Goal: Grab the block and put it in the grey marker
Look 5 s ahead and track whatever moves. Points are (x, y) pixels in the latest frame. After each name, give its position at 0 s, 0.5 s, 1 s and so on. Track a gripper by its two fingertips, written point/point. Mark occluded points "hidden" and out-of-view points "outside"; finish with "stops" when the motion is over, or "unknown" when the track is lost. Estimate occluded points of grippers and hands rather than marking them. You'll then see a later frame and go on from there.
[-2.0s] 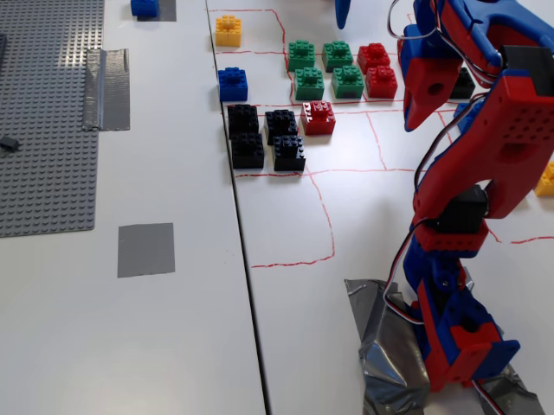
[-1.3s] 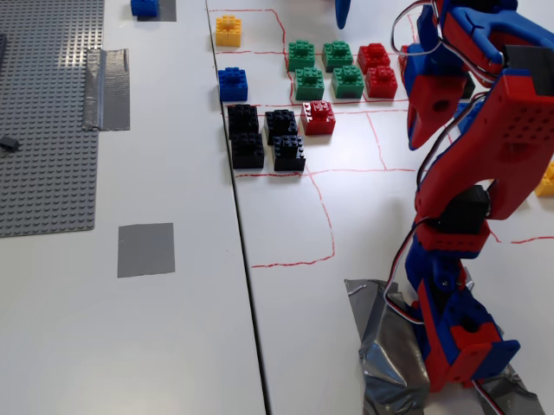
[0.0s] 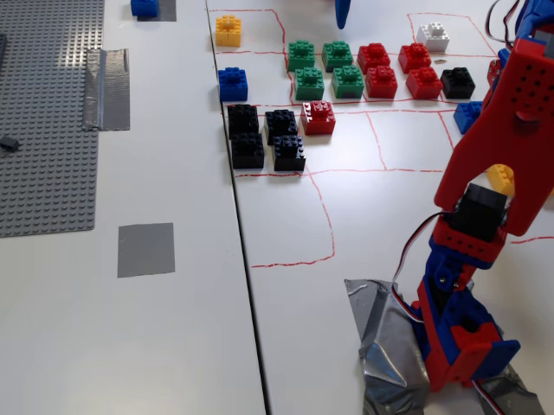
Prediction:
blue block: hidden hidden (485, 148) (485, 148) (485, 148) (485, 149) (485, 152) (452, 135) (405, 105) (316, 95) (217, 136)
red and blue gripper: (502, 144)/(483, 130) (502, 149)/(478, 133) (502, 153)/(474, 136) (500, 153)/(473, 137) (499, 154)/(472, 138) (496, 157)/(472, 140) (491, 163)/(475, 143) (460, 146)/(443, 126) (420, 118)/(396, 97) (332, 109)/(303, 87) (236, 150)/(200, 124)

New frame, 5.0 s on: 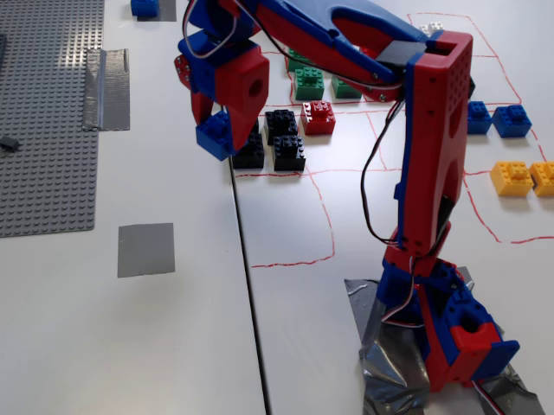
blue block: (217, 136) (183, 187) (161, 225) (155, 239) (149, 244) stops
red and blue gripper: (236, 150)/(200, 124) (197, 201)/(167, 177) (172, 239)/(145, 215) (168, 252)/(140, 228) (163, 254)/(127, 224) (166, 231)/(121, 195) (191, 179)/(162, 157) (255, 124)/(249, 118) (340, 82)/(334, 77) (401, 78)/(396, 75) (418, 91)/(413, 87)

